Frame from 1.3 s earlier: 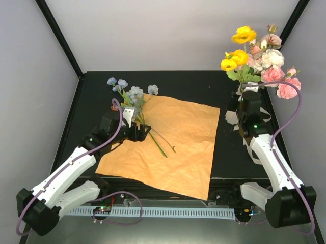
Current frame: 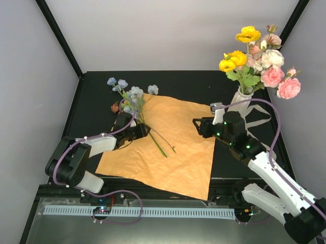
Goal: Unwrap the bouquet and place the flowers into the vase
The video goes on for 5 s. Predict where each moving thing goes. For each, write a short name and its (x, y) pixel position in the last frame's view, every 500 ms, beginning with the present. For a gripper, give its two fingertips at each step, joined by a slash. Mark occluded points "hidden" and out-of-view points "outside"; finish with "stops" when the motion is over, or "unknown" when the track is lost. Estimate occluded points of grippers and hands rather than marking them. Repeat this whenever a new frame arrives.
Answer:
pale blue rose spray: (141, 107) (140, 107) (139, 106) (138, 106) (142, 101) (146, 92) (146, 82) stops
blue poppy stem: (130, 105) (129, 105) (128, 105) (127, 105) (130, 99) (135, 88) (136, 80) stops
robot's left gripper: (144, 131)/(149, 129) (143, 130)/(149, 128) (138, 129)/(145, 126) (140, 132)/(146, 129) (141, 130)/(146, 127) (144, 129)/(148, 127) (150, 122)/(153, 120) (152, 119)/(154, 116) (153, 117)/(154, 115) (154, 117)/(156, 115) (156, 115)/(157, 114)
robot's right gripper: (193, 120)/(202, 119) (167, 138)/(174, 135) (155, 152)/(161, 150) (158, 149)/(158, 148) (162, 142)/(162, 142) (163, 141)/(164, 141) (161, 138)/(161, 138) stops

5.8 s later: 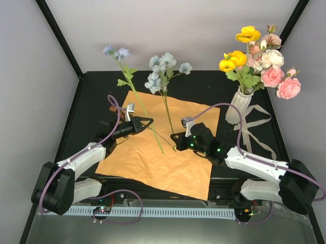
pale blue rose spray: (165, 81) (166, 67) (165, 66) (161, 66) (158, 67) (154, 65) (149, 64) (147, 63) (161, 71) (167, 79) (168, 81)
blue poppy stem: (128, 80) (136, 106) (137, 103) (137, 108) (136, 113) stops
robot's left gripper: (152, 120)/(152, 120) (152, 130)/(154, 128) (146, 125)/(152, 122) (143, 129)/(150, 125) (146, 127)/(151, 125) (151, 120)/(152, 121) (154, 120)/(154, 120) (154, 121)/(154, 122) (156, 134)/(156, 135) (156, 140)/(157, 140) (155, 136)/(157, 142)
robot's right gripper: (171, 136)/(172, 136) (174, 132)/(175, 131) (174, 132)/(174, 131) (173, 131)/(173, 131) (170, 132)/(170, 132) (160, 136)/(160, 136) (157, 138)/(157, 138) (159, 135)/(167, 128) (154, 117)/(160, 112) (153, 114)/(158, 112) (158, 114)/(158, 114)

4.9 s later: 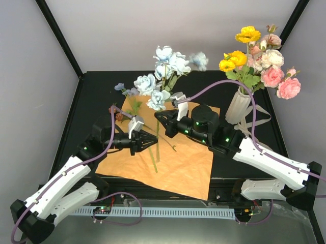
pale blue rose spray: (167, 80) (186, 79) (226, 72) (261, 70) (266, 65) (270, 61) (272, 60) (268, 64) (265, 69) (262, 73) (262, 74)
yellow poppy stem: (240, 63) (240, 63) (240, 63) (241, 63) (241, 63) (241, 63) (240, 62) (237, 58) (234, 54) stops
robot's left gripper: (156, 138)/(157, 140) (145, 129)/(155, 142) (140, 128)/(152, 142) (139, 128)/(151, 142) (138, 128)/(150, 143) (138, 128)/(150, 143) (138, 128)/(150, 143) (138, 128)/(150, 143) (138, 128)/(150, 143) (138, 128)/(150, 143) (133, 128)/(148, 139)
robot's right gripper: (156, 113)/(156, 113) (176, 108)/(176, 108) (215, 86)/(215, 86) (251, 80)/(251, 80) (258, 74)/(258, 74) (262, 69)/(262, 69) (259, 71)/(259, 71) (252, 80)/(252, 80) (249, 85)/(249, 85) (243, 88)/(250, 89) (239, 95)/(247, 99)

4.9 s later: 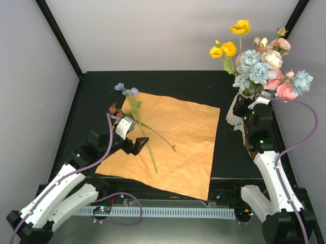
blue poppy stem: (136, 113) (136, 113) (136, 113) (143, 110) (149, 103) (151, 91) (159, 88) (171, 94) (174, 96) (191, 86) (220, 72)
robot's left gripper: (134, 128)/(148, 139) (133, 131)/(146, 132) (135, 131)/(143, 129) (142, 133)/(147, 131) (147, 126)/(148, 126) (146, 118)/(147, 118) (153, 129)/(153, 130) (158, 136)/(158, 137) (159, 140)/(159, 140) (156, 133)/(159, 140) (147, 127)/(156, 140)
robot's right gripper: (239, 95)/(247, 98) (229, 109)/(236, 113) (214, 118)/(220, 121) (199, 124)/(206, 126) (189, 124)/(197, 124) (181, 117)/(189, 116) (170, 111)/(176, 110) (163, 113)/(166, 112) (164, 113)/(165, 113) (175, 110)/(175, 110) (200, 99)/(200, 99)

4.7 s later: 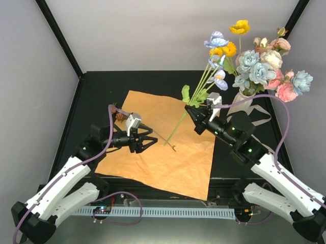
pale blue rose spray: (262, 74) (262, 74) (262, 74) (261, 74) (260, 73) (260, 73) (260, 73) (258, 72) (256, 72) stops
blue poppy stem: (205, 78) (232, 68) (260, 57) (285, 50) (297, 49) (300, 52) (299, 47) (293, 43) (288, 43) (284, 48) (284, 52)
robot's left gripper: (152, 131)/(157, 140) (144, 126)/(154, 139) (141, 125)/(152, 139) stops
robot's right gripper: (186, 106)/(186, 106) (216, 94)/(216, 94) (244, 88)/(244, 88) (266, 73)/(266, 73) (271, 65)/(272, 65) (273, 62)/(273, 62) (273, 61)/(273, 61) (271, 64)/(271, 64) (262, 72)/(262, 72) (258, 76)/(258, 76) (256, 77)/(256, 77)

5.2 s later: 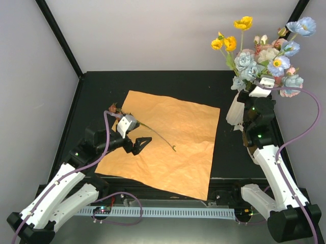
blue poppy stem: (285, 54) (279, 61) (278, 64) (281, 58) (278, 61) (276, 65) stops
robot's left gripper: (139, 125)/(151, 139) (139, 125)/(151, 139) (139, 125)/(151, 139) (139, 125)/(151, 139) (139, 125)/(151, 139) (139, 125)/(151, 139) (136, 123)/(150, 134) (137, 129)/(147, 124) (137, 129)/(142, 124) (132, 121)/(137, 115) (132, 124)/(136, 120)
robot's right gripper: (255, 79)/(255, 79) (252, 81)/(254, 81) (251, 85)/(255, 86) (257, 82)/(262, 83) (262, 81)/(262, 81) (256, 88)/(256, 88) (248, 94)/(255, 95) (225, 113)/(230, 114) (214, 120)/(219, 121) (215, 119)/(220, 120) (216, 119)/(222, 119)

